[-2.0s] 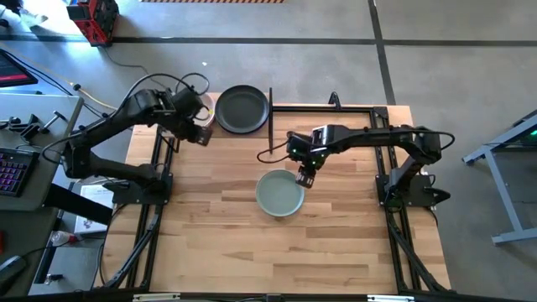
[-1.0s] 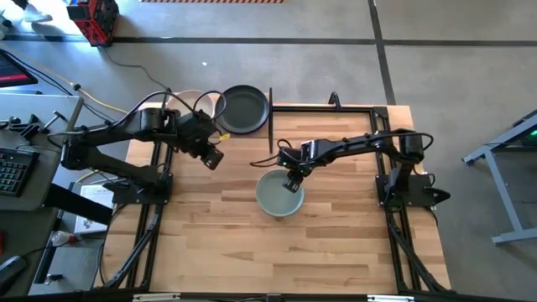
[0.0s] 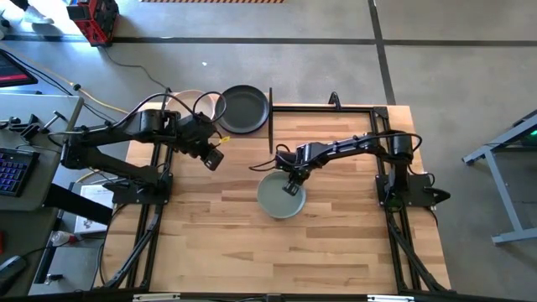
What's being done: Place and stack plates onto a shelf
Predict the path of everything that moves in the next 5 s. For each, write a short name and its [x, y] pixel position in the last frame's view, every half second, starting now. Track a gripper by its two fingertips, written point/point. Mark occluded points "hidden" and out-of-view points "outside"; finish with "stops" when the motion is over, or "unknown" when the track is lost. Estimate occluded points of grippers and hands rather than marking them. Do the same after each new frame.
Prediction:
light green plate: [281, 195] [281, 198] [279, 193] [273, 176] [268, 159] [265, 151] [263, 145] [259, 141] [252, 140] [241, 135] [216, 115]
robot's left gripper: [216, 153]/[218, 154] [216, 151]/[218, 152] [216, 148]/[218, 150] [215, 146]/[218, 149] [223, 138]/[230, 142] [226, 134]/[233, 137] [231, 135]/[237, 139] [233, 135]/[236, 137] [235, 135]/[236, 135] [215, 131]/[215, 131] [184, 114]/[185, 114]
robot's right gripper: [296, 180]/[296, 179] [297, 182]/[297, 182] [285, 172]/[285, 172] [277, 151]/[277, 151] [280, 138]/[280, 138] [277, 126]/[277, 126] [277, 123]/[277, 123] [277, 123]/[277, 123] [275, 121]/[275, 121] [271, 115]/[274, 109] [275, 111]/[278, 104]

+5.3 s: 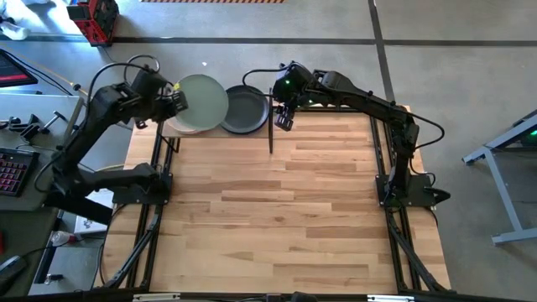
light green plate: [201, 102] [194, 104] [188, 106] stops
robot's left gripper: [176, 112]/[177, 112] [159, 115]/[159, 115] [164, 114]/[165, 114] [166, 114]/[167, 114] [165, 116]/[170, 114] [167, 117]/[173, 115] [167, 114]/[174, 112] [165, 118]/[172, 116] [175, 107]/[181, 105] [179, 108]/[185, 106] [186, 113]/[192, 112]

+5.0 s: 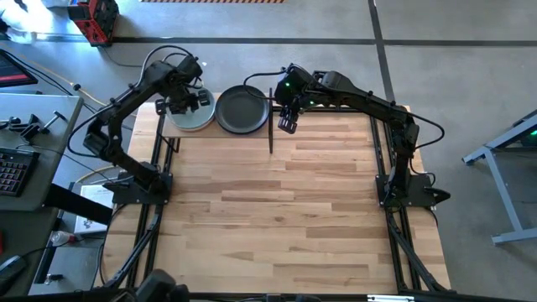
robot's left gripper: [186, 113]/[192, 112] [186, 113]/[192, 111] [186, 117]/[192, 119] [198, 142]/[201, 146] [201, 156]/[201, 161] [208, 163]/[208, 169] [212, 171]/[212, 177] stops
robot's right gripper: [280, 115]/[283, 107] [280, 115]/[283, 107] [281, 130]/[283, 123] [264, 152]/[267, 146] [250, 157]/[252, 151] [240, 160]/[242, 153] [240, 162]/[242, 155] [246, 163]/[247, 155] [277, 162]/[277, 154] [312, 170]/[312, 162] [329, 174]/[328, 167]

